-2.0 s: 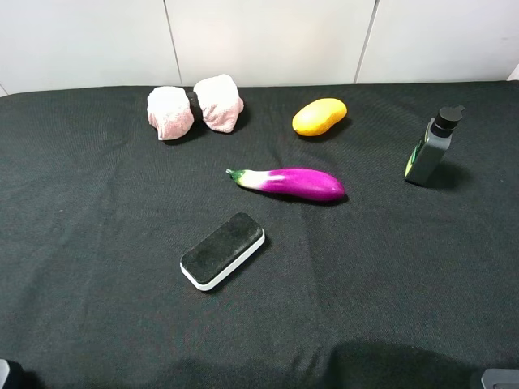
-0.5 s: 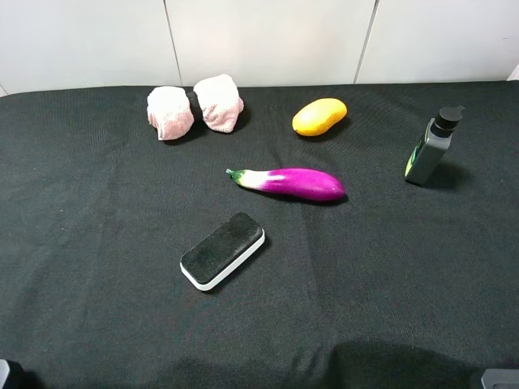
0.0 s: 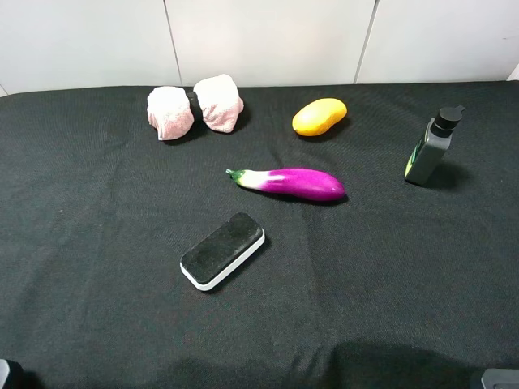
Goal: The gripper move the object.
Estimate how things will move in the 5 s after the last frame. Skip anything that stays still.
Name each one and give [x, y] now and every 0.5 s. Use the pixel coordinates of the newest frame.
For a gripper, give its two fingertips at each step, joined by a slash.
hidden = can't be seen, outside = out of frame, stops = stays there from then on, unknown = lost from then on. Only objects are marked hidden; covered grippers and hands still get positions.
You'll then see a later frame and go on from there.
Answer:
black robot gripper: outside outside outside outside outside [466, 69]/[517, 87] [449, 86]/[511, 104] [433, 103]/[502, 121] [421, 117]/[487, 135] [409, 131]/[472, 148] [401, 141]/[460, 160]

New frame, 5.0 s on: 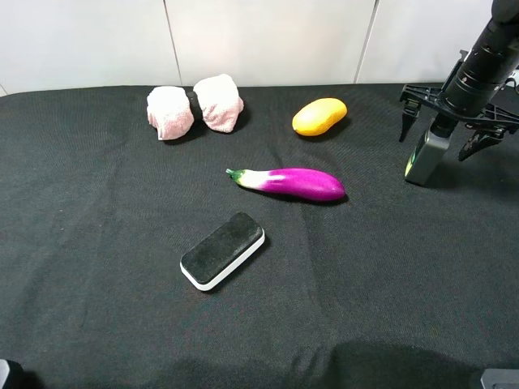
dark pump bottle with yellow-green label: [431, 148] [431, 148] [431, 148] [433, 147] [444, 142] [471, 119] [494, 97] [471, 93] [430, 95] [398, 90] [380, 94]
black robot gripper: [401, 141]/[460, 160] [401, 141]/[460, 160] [416, 147]/[444, 156] [417, 147]/[445, 155] [426, 142]/[455, 149] [450, 120]/[483, 126] [471, 97]/[507, 103] [450, 93]/[484, 99] [410, 95]/[442, 99] [379, 90]/[409, 92] [363, 95]/[391, 95]

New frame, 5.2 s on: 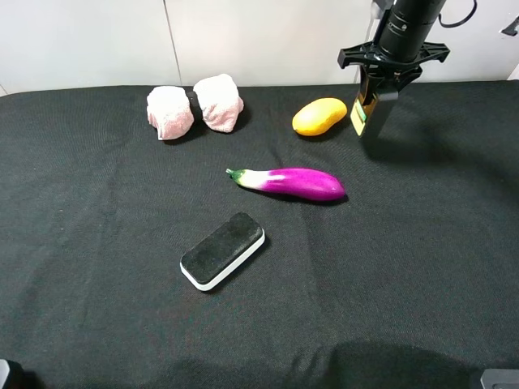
dark pump bottle with yellow-green label: [376, 98] [373, 105] [373, 109] [372, 114] [370, 117] stops
black robot gripper: [360, 99]/[387, 99] [357, 107]/[383, 105] [358, 111]/[384, 109] [356, 116]/[382, 114] [352, 119]/[384, 116] [348, 121]/[388, 115] [343, 122]/[392, 114] [343, 118]/[394, 110] [350, 101]/[403, 93] [379, 43]/[439, 40] [420, 6]/[481, 6]

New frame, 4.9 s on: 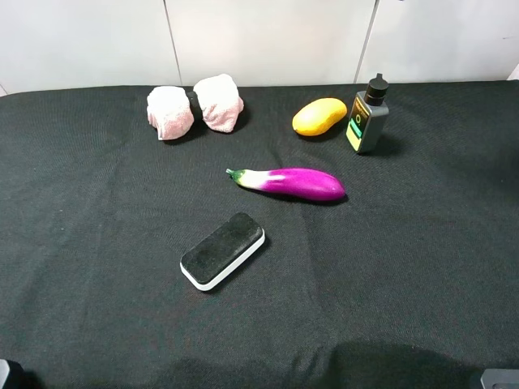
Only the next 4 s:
black robot gripper: [401, 0]/[466, 0] [470, 23]/[517, 20] outside outside outside outside outside outside outside

